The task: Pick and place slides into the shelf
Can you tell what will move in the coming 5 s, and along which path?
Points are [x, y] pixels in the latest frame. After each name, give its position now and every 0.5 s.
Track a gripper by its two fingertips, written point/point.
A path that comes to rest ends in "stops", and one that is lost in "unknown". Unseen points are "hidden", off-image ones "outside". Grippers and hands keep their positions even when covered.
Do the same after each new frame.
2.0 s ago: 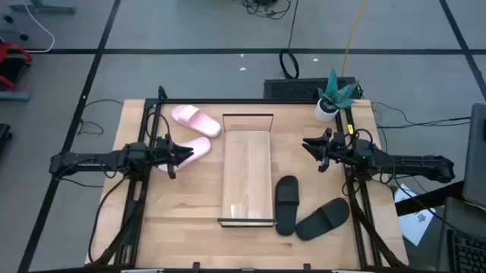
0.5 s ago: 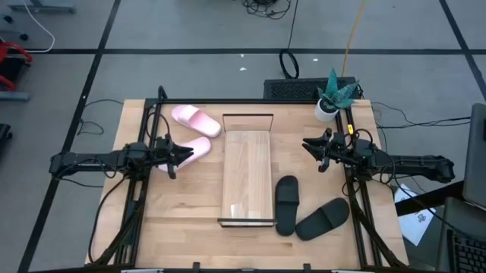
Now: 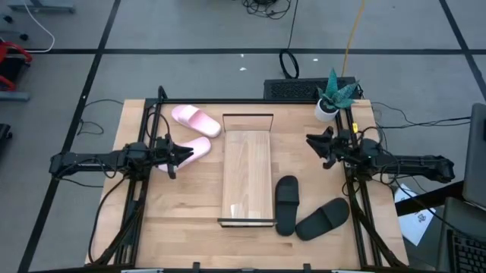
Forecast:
robot's left gripper: [193, 150]/[194, 154] [193, 150]/[194, 153] [184, 134]/[183, 136] [172, 117]/[172, 118] [152, 90]/[155, 91] [198, 93]/[201, 96] [188, 92]/[190, 94] [184, 101]/[186, 101] [185, 116]/[187, 115] [178, 108]/[186, 107] [182, 111]/[190, 110]
robot's right gripper: [307, 140]/[307, 137] [338, 126]/[336, 122] [347, 119]/[345, 115] [349, 118]/[347, 113] [350, 118]/[348, 113] [344, 118]/[343, 113] [343, 119]/[341, 114] [342, 119]/[341, 114] [339, 120]/[338, 114] stops

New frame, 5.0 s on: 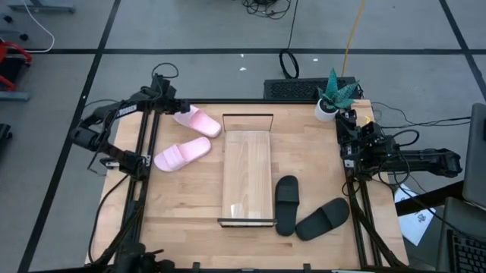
pink slide sandal: [197, 121] [198, 122] [199, 123] [202, 123] [197, 112] [186, 95] [178, 82] [195, 99] [237, 122] [244, 134] [238, 144]
robot's left gripper: [182, 111]/[190, 110] [183, 113]/[191, 112] [187, 116]/[194, 115] [190, 116]/[192, 116] [190, 115]/[190, 115] [181, 95]/[181, 95] [160, 75]/[160, 75] [170, 94]/[170, 94] [224, 113]/[224, 113] [231, 127]/[231, 127] [227, 136]/[227, 136]
robot's right gripper: [338, 120]/[337, 115] [338, 120]/[337, 115] [338, 120]/[337, 115] [338, 120]/[337, 115] [338, 120]/[337, 115] [322, 121]/[322, 117] [303, 120]/[306, 117] [314, 108]/[317, 105] [316, 105]/[319, 102] [323, 100]/[327, 98] [327, 98]/[331, 96]

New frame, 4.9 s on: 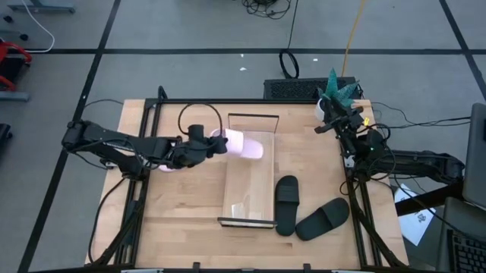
pink slide sandal: [237, 144] [242, 145] [254, 137] [262, 138] [265, 141] [262, 140] [259, 138] [257, 136] stops
robot's left gripper: [227, 138]/[227, 138] [235, 140]/[235, 140] [247, 134]/[247, 134] [262, 134]/[262, 134] [255, 135]/[255, 135] [250, 133]/[250, 133] [245, 131]/[245, 131] [240, 131]/[240, 131] stops

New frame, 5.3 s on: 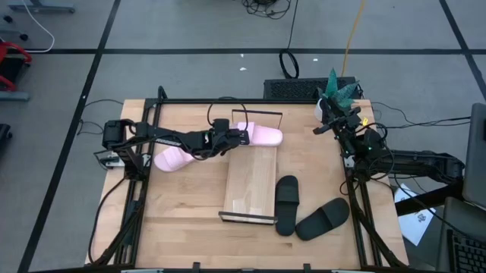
robot's left gripper: [239, 129]/[239, 129] [237, 128]/[239, 128] [236, 128]/[241, 128] [225, 127]/[231, 128] [182, 160]/[189, 160] [166, 170]/[172, 168] [165, 167]/[171, 164] [165, 161]/[171, 158] [166, 158]/[172, 155] [165, 163]/[171, 160] [170, 164]/[176, 161]

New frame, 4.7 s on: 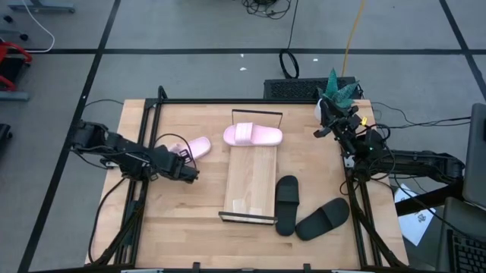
pink slide sandal: [182, 154] [186, 152] [188, 150] [190, 149] [191, 148] [193, 146] [194, 145] [197, 143] [199, 139] stops
robot's left gripper: [167, 165]/[173, 162] [173, 162]/[178, 158] [176, 161]/[181, 158] [176, 159]/[180, 156] [179, 157]/[183, 153] [182, 154]/[185, 151] [183, 154]/[186, 150] [187, 153]/[190, 149] [190, 150]/[193, 146] [193, 147]/[195, 143] [195, 148]/[197, 144]

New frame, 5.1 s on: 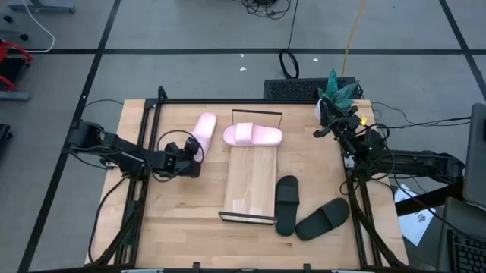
pink slide sandal: [200, 137] [201, 136] [196, 128] [200, 122] [222, 134] [240, 153] [249, 161] [251, 160] [252, 154] [253, 148] [253, 148]
robot's left gripper: [196, 149]/[198, 144] [196, 144]/[198, 140] [196, 135]/[196, 134] [192, 125]/[192, 125] [211, 147]/[211, 147] [230, 159]/[230, 159] [239, 160]/[239, 160] [242, 159]/[242, 159] [244, 155]/[244, 155] [242, 147]/[242, 147] [242, 146]/[242, 146]

